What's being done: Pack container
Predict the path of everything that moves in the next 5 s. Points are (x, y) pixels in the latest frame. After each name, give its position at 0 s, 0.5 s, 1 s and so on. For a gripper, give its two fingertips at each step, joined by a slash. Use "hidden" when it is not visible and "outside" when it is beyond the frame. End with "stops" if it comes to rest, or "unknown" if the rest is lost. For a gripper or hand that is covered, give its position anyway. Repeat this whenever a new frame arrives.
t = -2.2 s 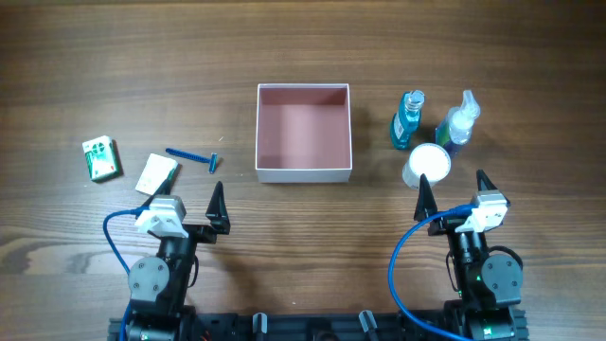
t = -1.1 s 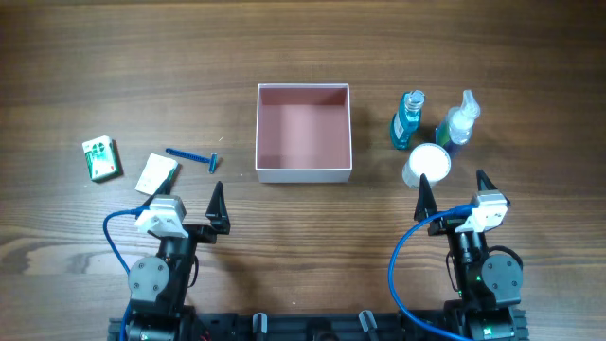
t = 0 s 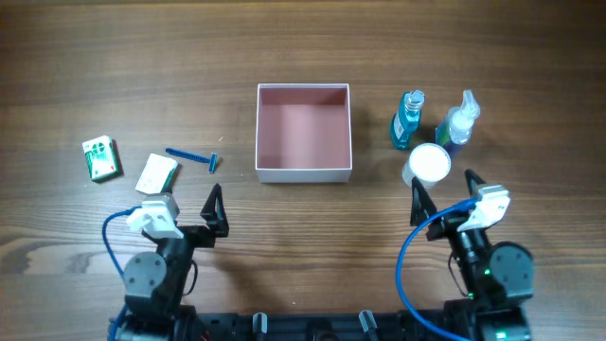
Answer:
teal mouthwash bottle: (406, 120) (406, 120) (406, 120) (406, 120) (406, 120) (405, 119) (397, 115) (361, 97) (306, 95) (295, 113) (292, 113)
robot's left gripper: (171, 187)/(216, 186) (158, 179)/(210, 168) (173, 169)/(222, 158) stops
robot's right gripper: (417, 179)/(466, 171) (412, 135)/(463, 130) (399, 126)/(446, 123) (393, 108)/(436, 107) (401, 108)/(426, 109) (406, 110)/(422, 110) (406, 109)/(422, 110) (348, 59)/(368, 55) (301, 85)/(320, 86) (293, 105)/(309, 105) (288, 100)/(305, 101)

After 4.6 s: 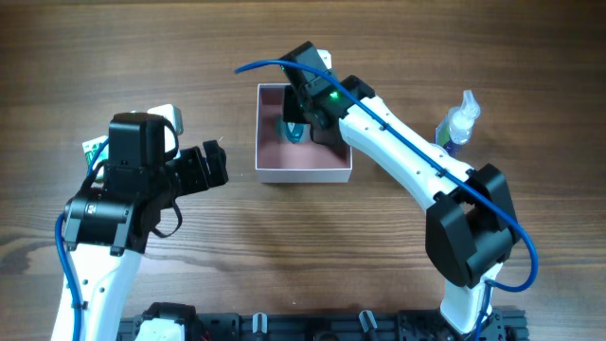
clear pump bottle with purple liquid: (457, 126) (457, 126) (457, 126) (457, 126) (457, 126) (457, 126) (457, 126) (457, 126) (457, 126) (457, 125) (453, 111)
robot's right gripper: (291, 103)/(307, 104) (288, 100)/(305, 101) (283, 101)/(310, 101) (283, 108)/(317, 105) (347, 87)/(406, 81) (468, 98)/(524, 109) (446, 120)/(493, 129) (444, 120)/(479, 125) (449, 120)/(473, 123) (454, 119)/(470, 121) (454, 118)/(471, 120)

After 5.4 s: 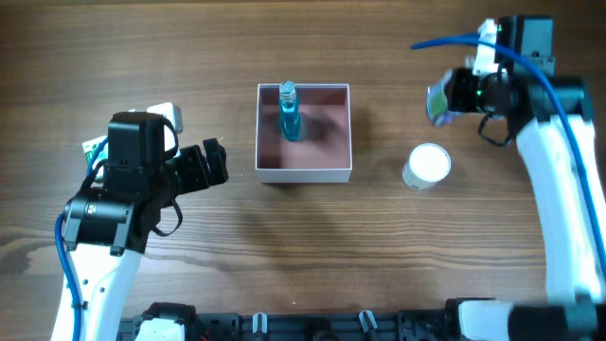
clear pump bottle with purple liquid: (449, 94) (365, 87) (333, 106) (325, 115) stops
robot's right gripper: (449, 84)/(469, 85) (359, 72)/(380, 69) (328, 85)/(348, 85) (322, 92)/(340, 94) (319, 97)/(340, 98) (310, 96)/(348, 98) (352, 101)/(405, 107) (432, 126)/(477, 152) (413, 145)/(456, 165) (409, 151)/(452, 169) (405, 160)/(446, 177)

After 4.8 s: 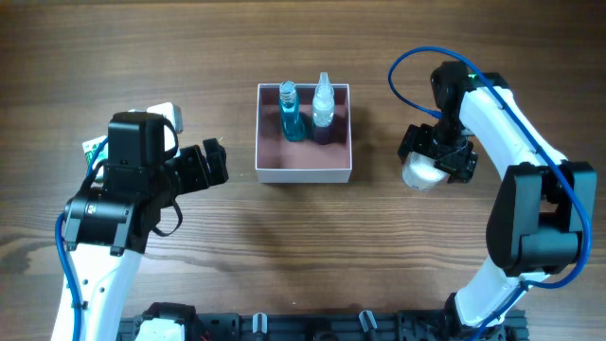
round white jar: (426, 166) (424, 166) (423, 163) (415, 149) (372, 110) (336, 129) (333, 137) (331, 145) (329, 148) stops
robot's right gripper: (406, 163)/(448, 181) (407, 160)/(443, 174) (409, 161)/(440, 173) (409, 144)/(441, 156) (347, 109)/(385, 108) (318, 135)/(354, 131) (317, 147)/(351, 146) (316, 147)/(351, 147) (314, 149)/(355, 148) stops

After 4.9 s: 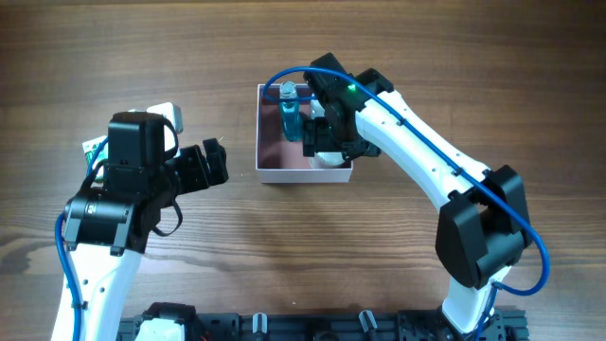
white soap box with green sides: hidden hidden hidden hidden hidden (157, 176) (157, 176) (163, 178) (165, 179) stops
robot's left gripper: (173, 163)/(223, 153) (173, 163)/(223, 153) (173, 163)/(223, 153) (143, 167)/(195, 148) (119, 161)/(167, 147) (136, 163)/(180, 158) (149, 170)/(191, 165) (151, 180)/(191, 176) (152, 184)/(190, 180) (161, 183)/(182, 181) (161, 183)/(181, 181)
robot's right gripper: (313, 152)/(359, 150) (312, 152)/(357, 145) (328, 124)/(377, 121) (475, 82)/(526, 109) (474, 95)/(524, 119) (474, 97)/(523, 120) stops

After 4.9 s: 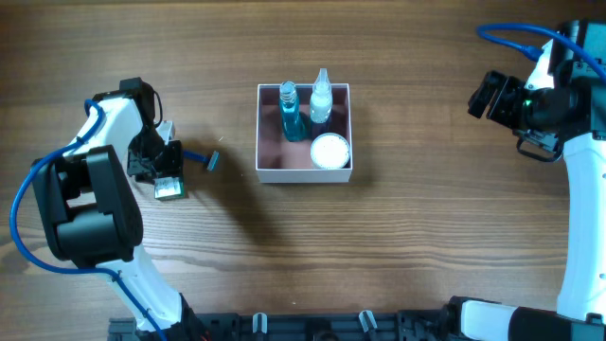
white soap box with green sides: (169, 179) (168, 179) (192, 141) (259, 132) (276, 135) (290, 147) stops
robot's left gripper: (161, 183)/(181, 181) (161, 183)/(180, 180) (184, 138)/(206, 135) (264, 127)/(286, 125) (268, 135)/(289, 133) (262, 138)/(292, 135) (169, 117)/(211, 100) (83, 169)/(120, 134) (79, 173)/(119, 149) (86, 165)/(128, 149) (99, 166)/(127, 155)

